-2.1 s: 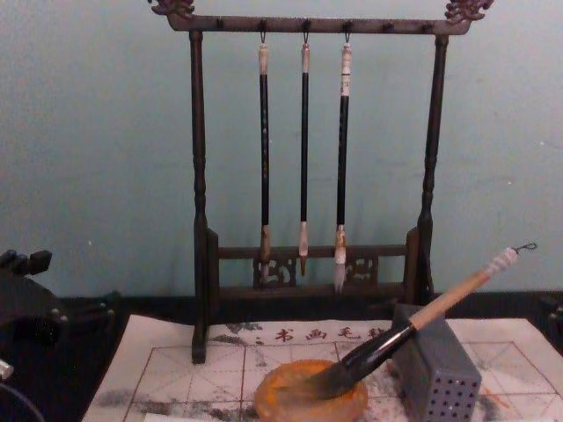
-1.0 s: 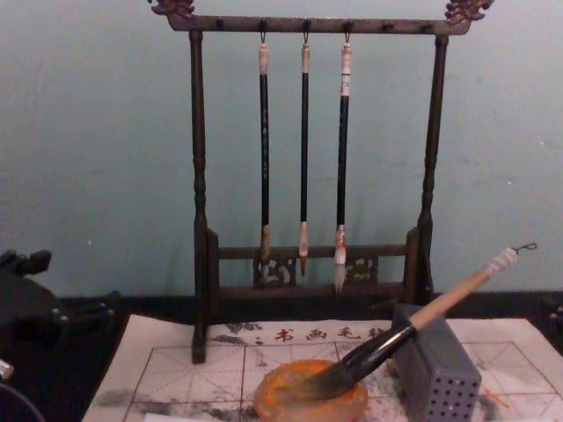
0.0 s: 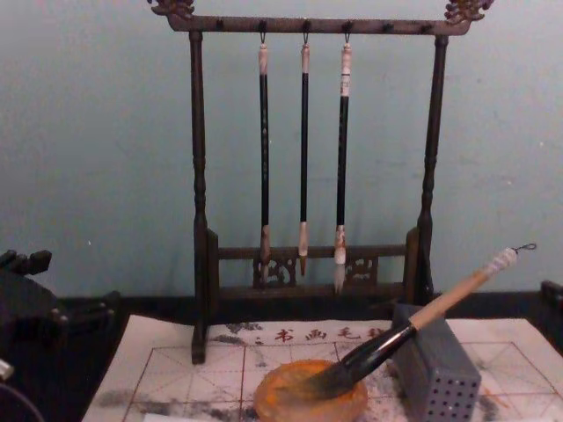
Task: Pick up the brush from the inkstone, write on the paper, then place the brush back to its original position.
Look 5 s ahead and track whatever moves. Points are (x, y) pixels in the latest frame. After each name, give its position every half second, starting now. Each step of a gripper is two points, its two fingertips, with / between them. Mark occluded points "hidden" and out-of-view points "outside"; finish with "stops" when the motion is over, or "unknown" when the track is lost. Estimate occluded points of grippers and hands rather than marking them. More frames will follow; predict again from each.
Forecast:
large calligraphy brush with wooden handle: (398, 332) (398, 332) (398, 332) (398, 332) (398, 332) (398, 332) (398, 332) (398, 332) (398, 331) (398, 330) (403, 315)
robot's right gripper: (549, 287)/outside (518, 265)/outside (509, 243)/(543, 283) (487, 244)/(512, 291) (473, 245)/(495, 293) (472, 242)/(493, 290) (473, 243)/(494, 291) (474, 248)/(491, 286) (480, 260)/(487, 276) (483, 264)/(487, 273) (487, 255)/(490, 264)

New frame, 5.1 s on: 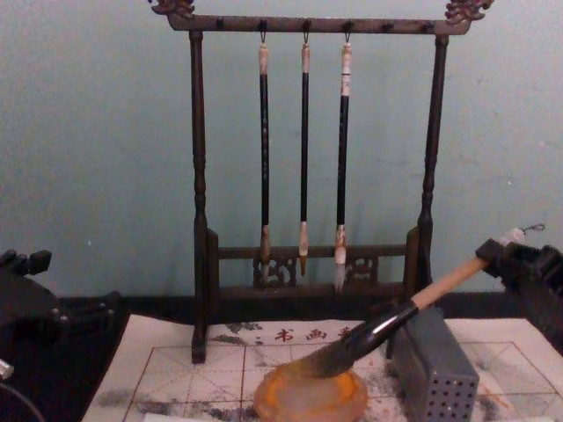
large calligraphy brush with wooden handle: (404, 311) (398, 291) (370, 293) (344, 302) (320, 321) (295, 358) (278, 381) (269, 388) (273, 388) (287, 377) (301, 360)
robot's right gripper: (489, 248)/(493, 258) (487, 225)/(489, 235) (457, 217)/(460, 227) (428, 213)/(431, 221) (390, 222)/(394, 228) (357, 247)/(360, 251) (335, 260)/(339, 262) (321, 266)/(325, 267) (325, 266)/(329, 268) (340, 261)/(344, 263) (359, 251)/(364, 254)

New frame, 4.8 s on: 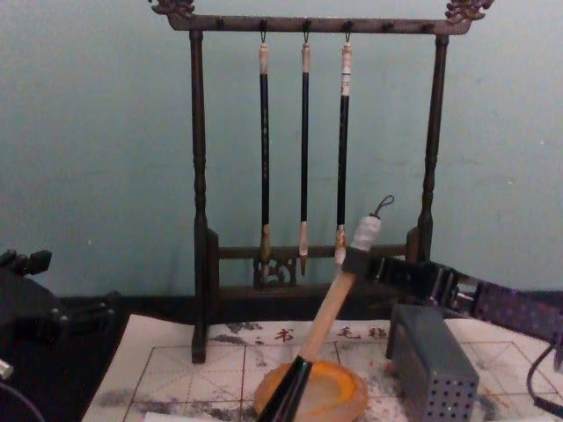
large calligraphy brush with wooden handle: (298, 368) (306, 347) (313, 325) (328, 312) (365, 298) (379, 306) (386, 309) (389, 312) (386, 318) (388, 324) (394, 335)
robot's right gripper: (352, 255)/(357, 257) (366, 242)/(371, 245) (376, 220)/(380, 225) (391, 218)/(396, 224) (434, 215)/(440, 222) (447, 229)/(454, 235) (458, 231)/(465, 238) (462, 230)/(468, 238) (456, 243)/(463, 251) (462, 256)/(469, 264) (475, 274)/(481, 282)

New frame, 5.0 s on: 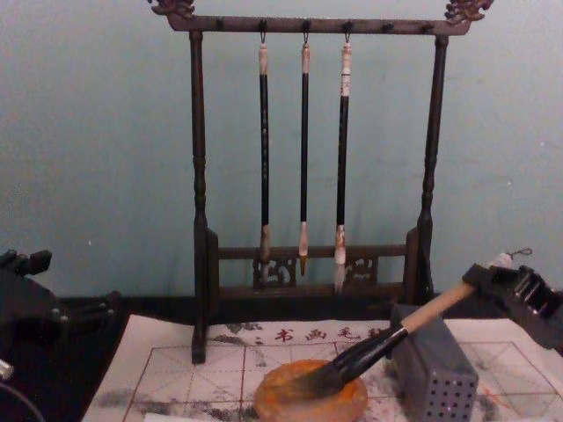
robot's right gripper: (475, 274)/(481, 282) (476, 276)/(482, 285) (475, 276)/(482, 285) (466, 266)/(485, 293) (461, 257)/(493, 301) (472, 248)/(503, 293) (475, 287)/(517, 310) (487, 314)/(544, 319) (491, 314)/(550, 318) stops

